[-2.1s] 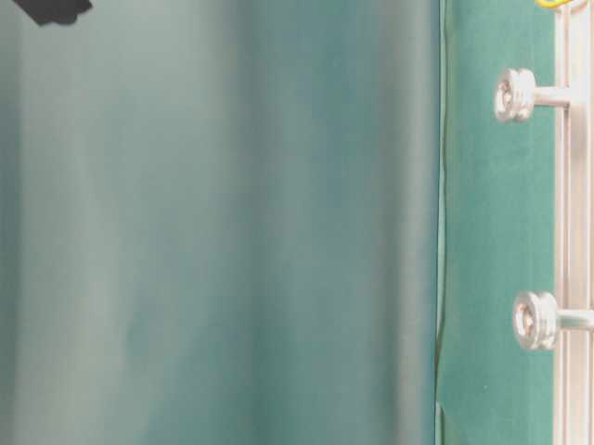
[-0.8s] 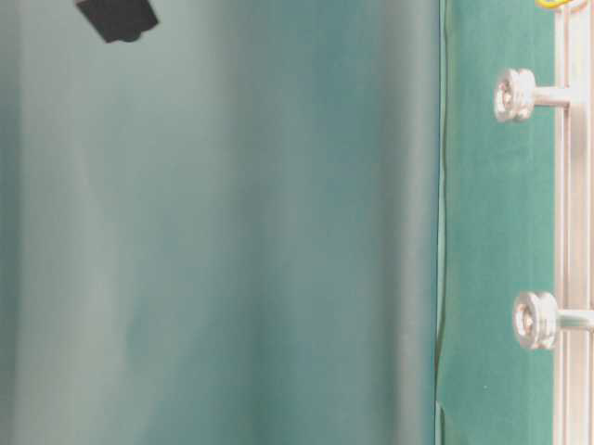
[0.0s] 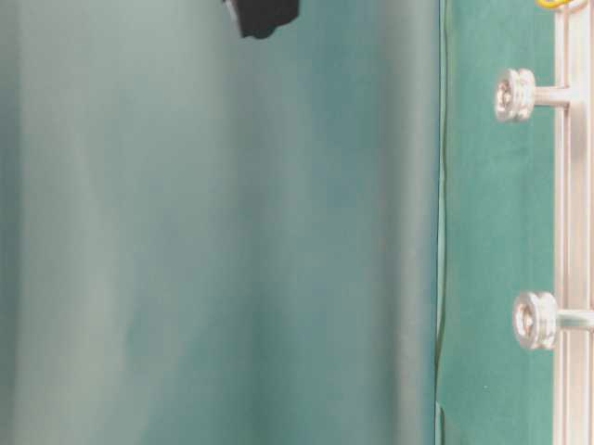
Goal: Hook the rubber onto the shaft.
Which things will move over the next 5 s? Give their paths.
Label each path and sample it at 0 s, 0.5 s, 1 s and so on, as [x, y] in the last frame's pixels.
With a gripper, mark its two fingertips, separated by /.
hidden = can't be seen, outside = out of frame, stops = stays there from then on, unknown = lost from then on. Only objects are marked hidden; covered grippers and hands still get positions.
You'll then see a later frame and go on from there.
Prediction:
orange rubber band: [554, 3] [554, 3] [554, 3] [554, 4] [553, 5] [555, 7] [545, 8] [443, 13] [399, 14] [404, 27] [396, 59]

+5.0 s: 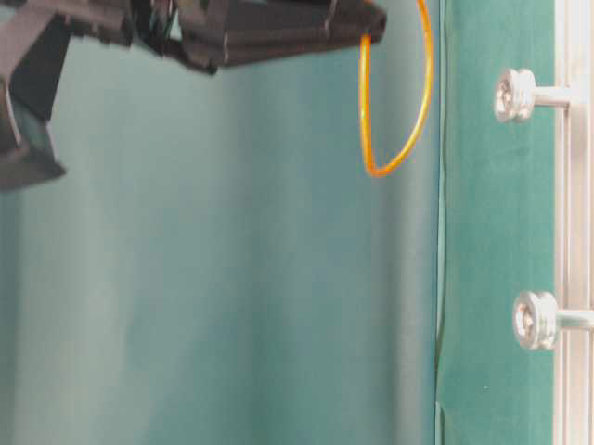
orange rubber band: [395, 60] [391, 73] [391, 78] [468, 57] [478, 59] [481, 59] [482, 67] [487, 81] [493, 70] [503, 51] [514, 44]
black robot gripper: [384, 20]/[380, 34] [380, 42]/[376, 57] [382, 49]/[376, 64] [470, 26]/[465, 41] [481, 24]/[476, 40] [484, 22]/[479, 38] [486, 26]/[480, 43] [496, 38]/[489, 55] [512, 23]/[505, 41] [531, 3]/[524, 18] [540, 0]/[535, 5]

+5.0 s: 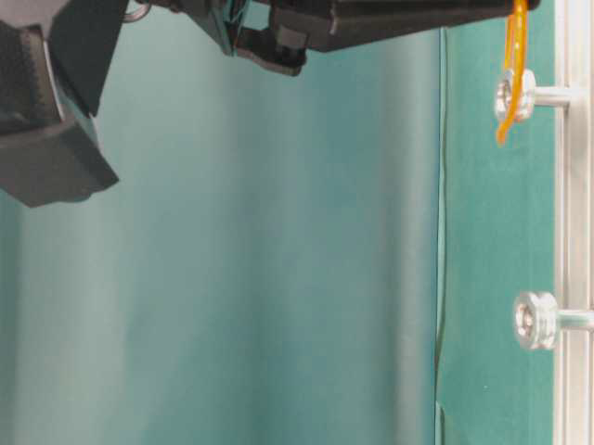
orange rubber band: [514, 44] [518, 46] [522, 60] [526, 111] [520, 145] [508, 146] [503, 151] [489, 175] [484, 190] [488, 199] [491, 204]
black robot gripper: [540, 0]/[535, 5] [555, 0]/[549, 7] [561, 49]/[554, 52] [564, 132]/[560, 124] [541, 209]/[542, 198] [517, 229]/[521, 216] [508, 243]/[511, 230] [480, 295]/[484, 282] [470, 325]/[473, 312] [475, 342]/[479, 329] [482, 350]/[486, 337]

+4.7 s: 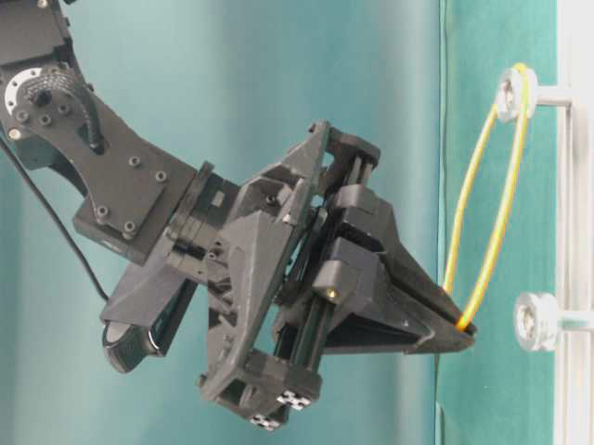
orange rubber band: [486, 201] [494, 206] [500, 211] [505, 212] [508, 216] [520, 218] [523, 220] [529, 219] [536, 217] [540, 215] [542, 212]
black robot gripper: [472, 343]/[476, 330] [489, 354]/[493, 342] [504, 365]/[507, 352] [515, 369]/[517, 357] [520, 377]/[522, 365] [543, 380]/[545, 367] [548, 383]/[549, 371] [561, 382]/[563, 370] [575, 382]/[576, 369] [584, 365]/[584, 352] [589, 337]/[589, 324]

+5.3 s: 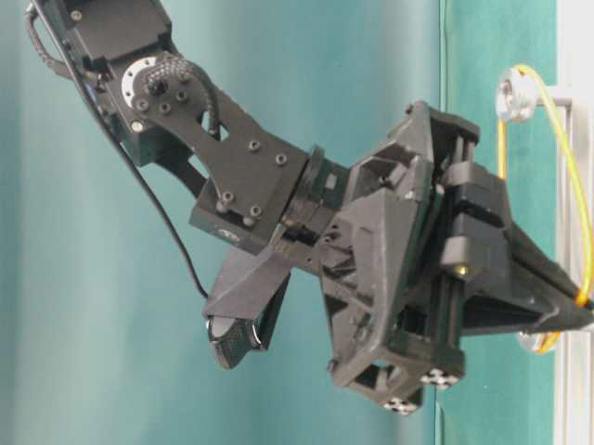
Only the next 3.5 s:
orange rubber band: [544, 210] [539, 209] [539, 209] [536, 209] [532, 209] stops
black robot gripper: [592, 320]/[592, 306] [591, 261]/[592, 248] [592, 245]/[592, 232] [588, 258]/[581, 218] [582, 271]/[569, 205] [493, 257]/[488, 186] [370, 216]/[382, 156] [336, 202]/[352, 146]

